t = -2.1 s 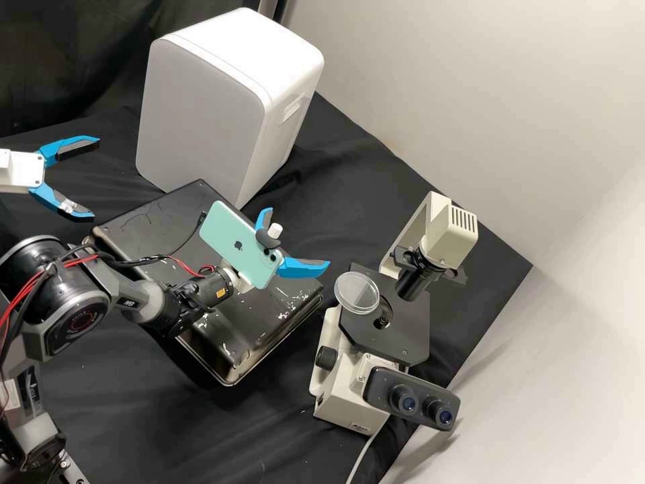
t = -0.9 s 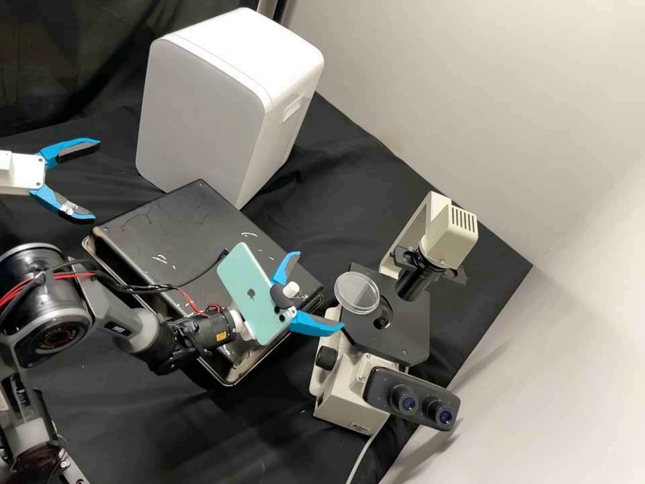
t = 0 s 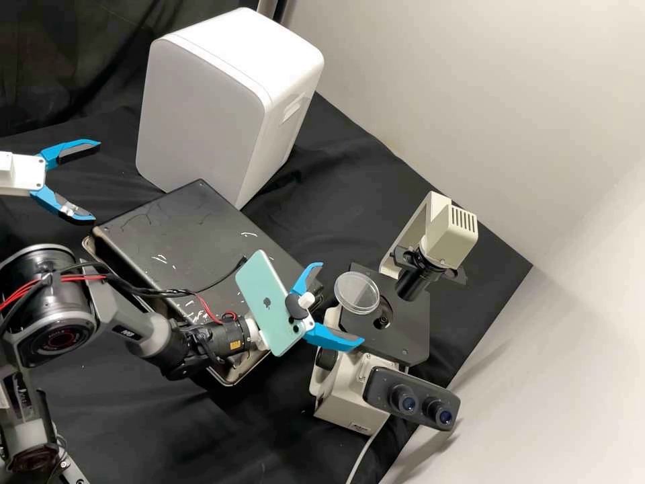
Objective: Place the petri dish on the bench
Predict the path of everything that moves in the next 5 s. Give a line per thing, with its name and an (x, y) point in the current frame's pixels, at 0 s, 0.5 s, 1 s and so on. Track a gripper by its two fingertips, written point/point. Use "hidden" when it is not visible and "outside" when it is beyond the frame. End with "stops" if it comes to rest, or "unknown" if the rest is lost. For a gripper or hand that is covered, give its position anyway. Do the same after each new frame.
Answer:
clear petri dish: (357, 292) (357, 292) (357, 292) (357, 292) (360, 294) (364, 297) (365, 297) (366, 297) (369, 296) stops
right gripper: (321, 264)/(364, 341) (324, 260)/(370, 328) (324, 260)/(374, 324) (335, 263)/(384, 327) (343, 267)/(390, 333) (349, 271)/(395, 340) (351, 272)/(396, 342) (352, 271)/(397, 342) (356, 270)/(399, 341) stops

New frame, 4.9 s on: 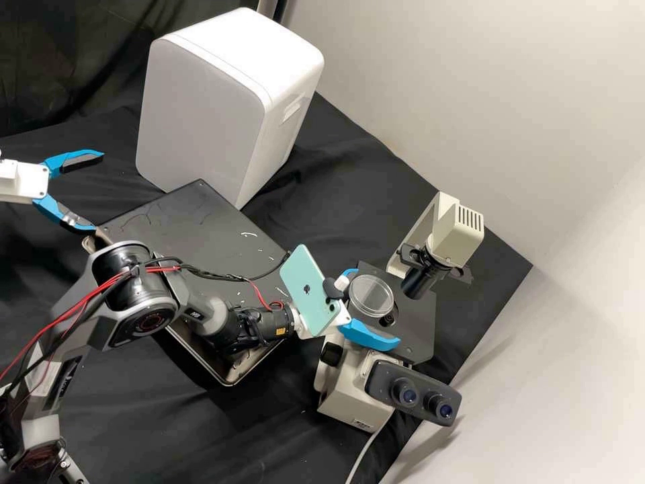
right gripper: (359, 269)/(401, 340) (359, 269)/(401, 340) (354, 264)/(397, 333) (339, 249)/(386, 311) (341, 249)/(387, 312) (346, 253)/(391, 317) (349, 255)/(394, 320) (353, 254)/(399, 316) (355, 256)/(401, 315) (361, 260)/(400, 312) (361, 260)/(399, 309)

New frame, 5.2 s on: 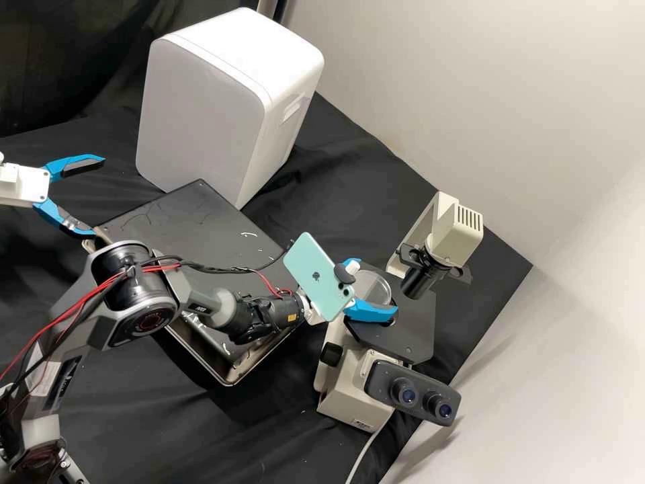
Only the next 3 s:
clear petri dish: (368, 290) (362, 292) (345, 296) (315, 277) (279, 267) (260, 271) (251, 273)
right gripper: (361, 260)/(398, 309) (356, 262)/(389, 309) (342, 265)/(373, 314) (309, 246)/(343, 294) (271, 237)/(307, 282) (251, 242)/(288, 284) (241, 245)/(279, 283)

